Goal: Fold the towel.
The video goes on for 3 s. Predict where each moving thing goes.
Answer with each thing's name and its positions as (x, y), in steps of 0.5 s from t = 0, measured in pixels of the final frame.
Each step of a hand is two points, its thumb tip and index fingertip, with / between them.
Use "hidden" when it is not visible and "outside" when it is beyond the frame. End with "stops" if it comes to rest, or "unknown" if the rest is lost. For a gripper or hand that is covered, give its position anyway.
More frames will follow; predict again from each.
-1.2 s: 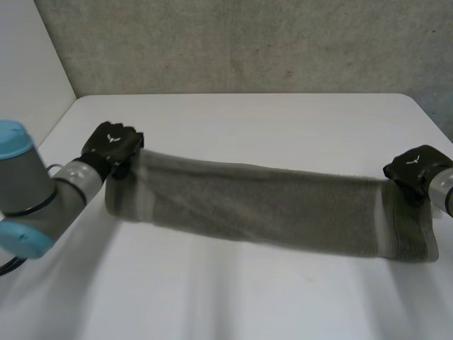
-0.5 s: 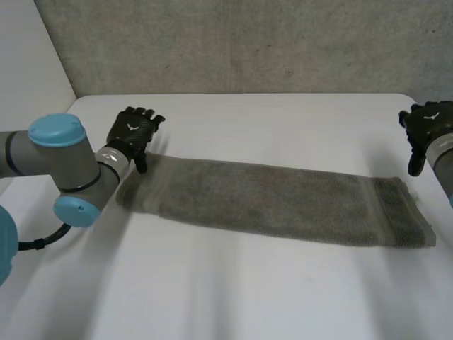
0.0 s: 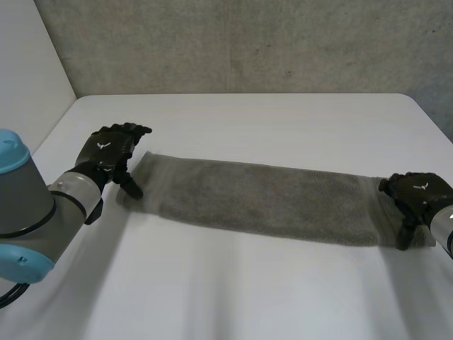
grey towel: (275, 201) (292, 199) (283, 203) (251, 203) (253, 205) (258, 212) (242, 212)
left robot hand: (139, 196)/(150, 130) (136, 201)/(144, 135) (134, 200)/(142, 134) (137, 202)/(144, 136) (143, 193)/(151, 123) (144, 153)/(147, 75) (158, 141)/(153, 60)
right robot hand: (401, 246)/(382, 187) (442, 215)/(433, 191) (294, 119)/(282, 98) (226, 197)/(209, 164) (325, 216)/(313, 192) (294, 180)/(284, 158) (212, 212)/(201, 188)

